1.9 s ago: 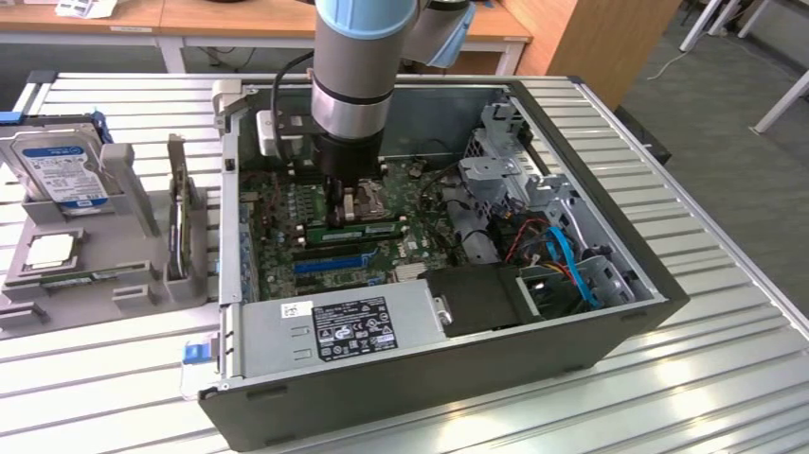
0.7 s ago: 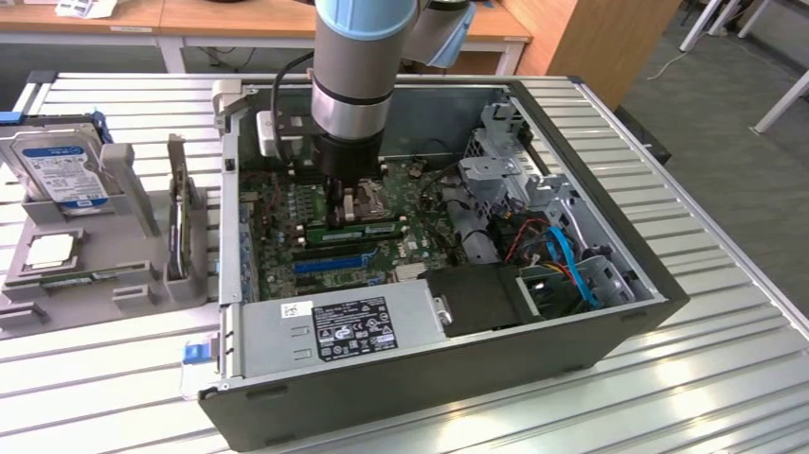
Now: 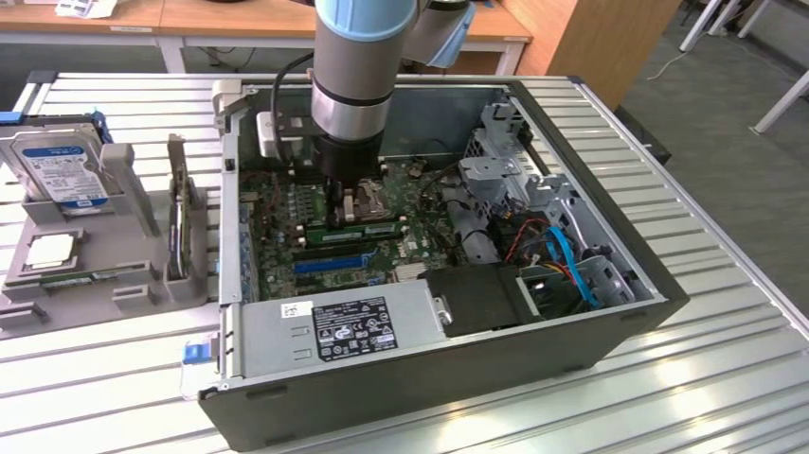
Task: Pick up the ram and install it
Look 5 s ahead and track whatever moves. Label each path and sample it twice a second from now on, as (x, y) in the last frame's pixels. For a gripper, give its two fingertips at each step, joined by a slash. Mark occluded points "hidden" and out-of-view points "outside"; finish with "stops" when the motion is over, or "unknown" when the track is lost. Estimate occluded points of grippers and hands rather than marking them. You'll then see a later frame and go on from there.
gripper: (334, 228)/(334, 228) (334, 228)/(334, 228) (334, 228)/(334, 228) (334, 228)/(334, 228) (334, 228)/(334, 228) (334, 228)/(334, 228) (334, 226)/(334, 226) (334, 222)/(334, 222) (334, 215)/(334, 216) (335, 208)/(335, 208) (335, 201)/(335, 201)

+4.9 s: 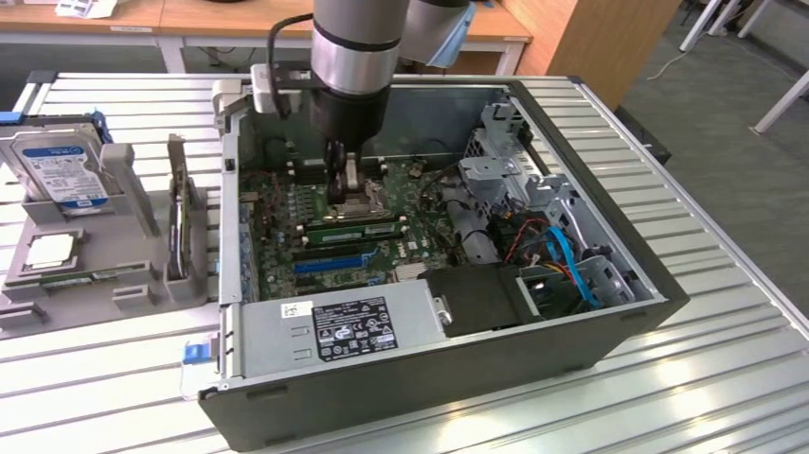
gripper: (335, 202)/(335, 202) (335, 195)/(335, 196) (335, 189)/(335, 189) (336, 183)/(336, 183) (336, 181)/(336, 181) (338, 181)/(338, 181) (347, 180)/(347, 180) (356, 179)/(356, 179) (366, 179)/(366, 179) (374, 173)/(374, 173) (374, 173)/(374, 173)

